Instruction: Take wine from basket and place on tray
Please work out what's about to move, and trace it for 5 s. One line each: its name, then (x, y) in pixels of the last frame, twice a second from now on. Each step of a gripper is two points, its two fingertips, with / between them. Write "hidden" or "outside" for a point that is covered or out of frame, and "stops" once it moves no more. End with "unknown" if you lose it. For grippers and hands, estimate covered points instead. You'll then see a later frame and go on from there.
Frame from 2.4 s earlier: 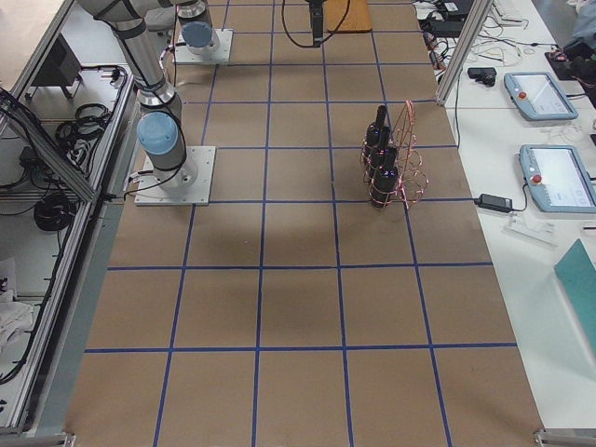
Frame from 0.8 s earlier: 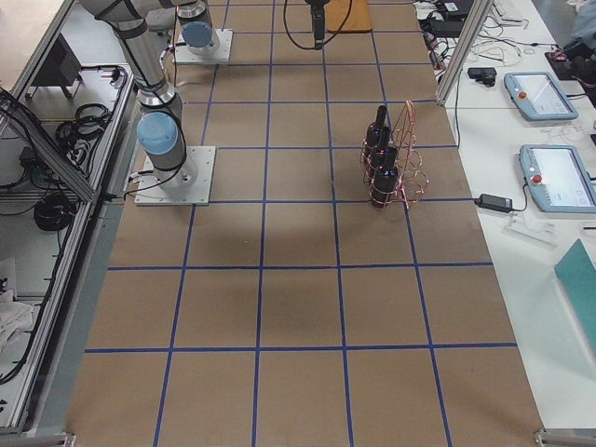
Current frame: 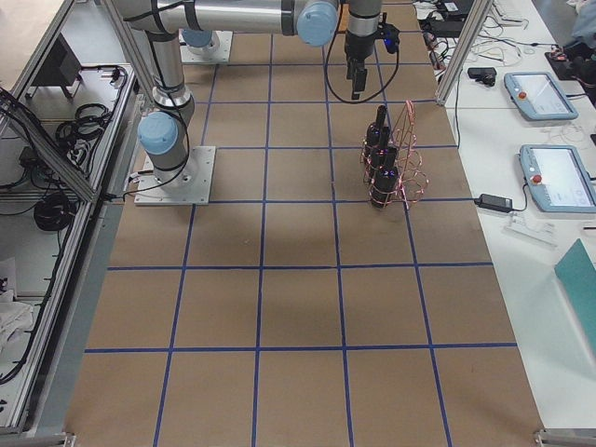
dark wine bottle: (382, 160) (382, 160) (382, 160) (382, 160) (383, 155) (384, 146) (360, 127) (335, 107) (316, 89) (313, 76) (310, 63)
robot's right gripper: (350, 78)/(354, 97) (373, 106)/(379, 125) (380, 118)/(386, 137) (381, 126)/(386, 143) (382, 133)/(384, 140) (385, 116)/(387, 123) (365, 87)/(366, 94) (332, 73)/(332, 80) (318, 56)/(316, 61) (318, 44)/(315, 48) (314, 32)/(311, 37)

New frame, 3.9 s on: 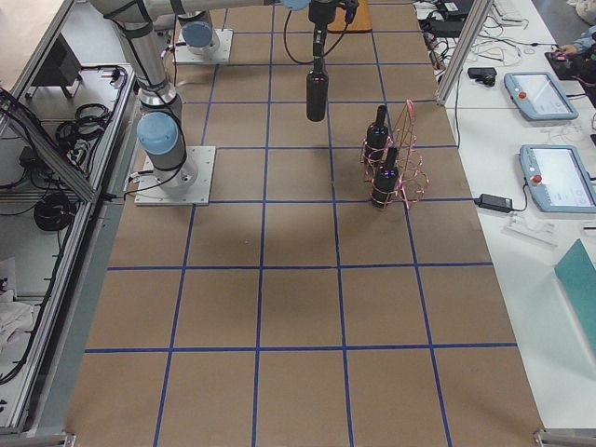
dark wine bottle: (317, 92) (314, 79) (311, 66) (307, 53) stops
robot's left gripper: outside outside outside outside outside outside outside outside outside outside outside/(299, 10)
robot's right gripper: (319, 59)/(317, 64) (318, 47)/(316, 51) (315, 34)/(312, 39) (309, 25)/(306, 29) (303, 23)/(300, 27) (303, 22)/(300, 27) (305, 17)/(299, 27) (309, 6)/(302, 20) (316, 20)/(312, 36) (318, 36)/(319, 55) (329, 40)/(332, 58)

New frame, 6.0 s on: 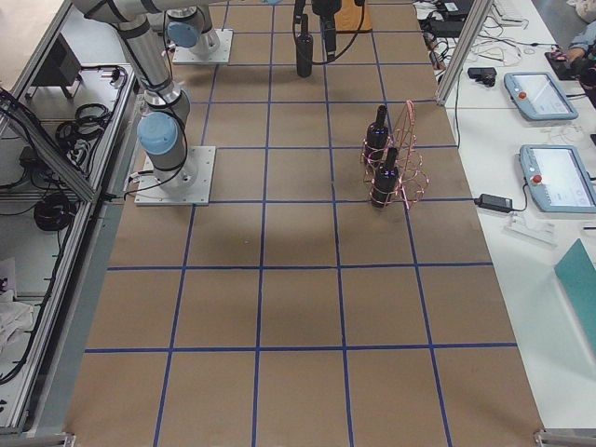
dark wine bottle: (304, 51) (305, 51) (305, 51) (305, 51) (305, 51) (304, 51) (304, 51) (306, 47) (311, 35) (321, 23) (333, 11)
robot's left gripper: (301, 13)/(299, 23) (301, 17)/(298, 26) (301, 21)/(300, 26) (301, 23)/(300, 24) (302, 16)/(301, 25) (307, 14)/(305, 25) (305, 17)/(303, 26) (304, 20)/(303, 25) (308, 10)/(307, 15) outside outside

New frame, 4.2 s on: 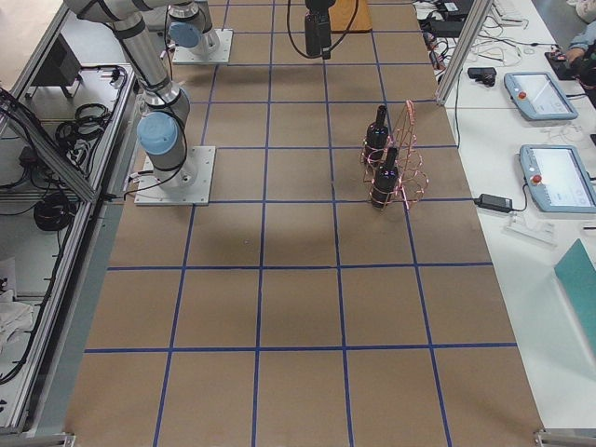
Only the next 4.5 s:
dark wine bottle: (313, 31) (325, 19) (338, 7) (345, 1) (348, 2) stops
robot's left gripper: outside/(312, 4) outside outside outside outside outside outside outside outside outside

